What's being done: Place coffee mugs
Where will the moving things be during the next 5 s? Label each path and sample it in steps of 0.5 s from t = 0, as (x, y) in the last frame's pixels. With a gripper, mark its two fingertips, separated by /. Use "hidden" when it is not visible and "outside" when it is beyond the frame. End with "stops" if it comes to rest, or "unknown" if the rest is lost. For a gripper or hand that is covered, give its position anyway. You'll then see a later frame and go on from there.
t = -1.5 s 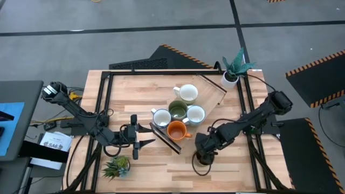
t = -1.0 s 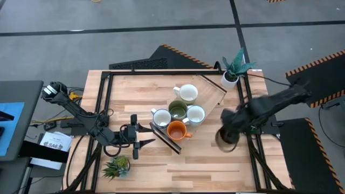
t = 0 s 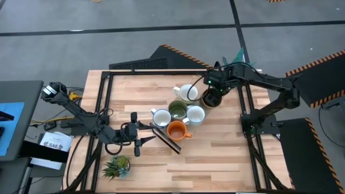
robot's left gripper: (156, 128)/(156, 136) (156, 128)/(156, 136) (155, 125)/(156, 133) (155, 125)/(156, 133) (153, 107)/(156, 114) (150, 104)/(150, 105) (138, 106)/(138, 106) (136, 110)/(136, 110) (135, 114)/(135, 114) stops
robot's right gripper: (214, 94)/(215, 93) (210, 95)/(214, 92) (215, 90)/(220, 86) (231, 85)/(235, 81) (224, 95)/(227, 91) (227, 95)/(230, 91) (228, 95)/(230, 91) (228, 95)/(230, 91) (228, 96)/(231, 92) (229, 98)/(232, 94) (230, 102)/(230, 101)

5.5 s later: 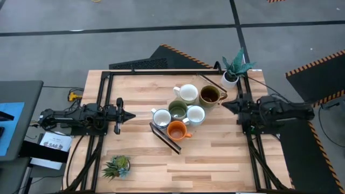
robot's right gripper: (222, 103)/(222, 103) (218, 114)/(218, 114) (219, 117)/(219, 117) (218, 115)/(218, 114) (216, 116)/(216, 115) (218, 115)/(218, 115) (217, 111)/(217, 111) (217, 116)/(217, 115) stops

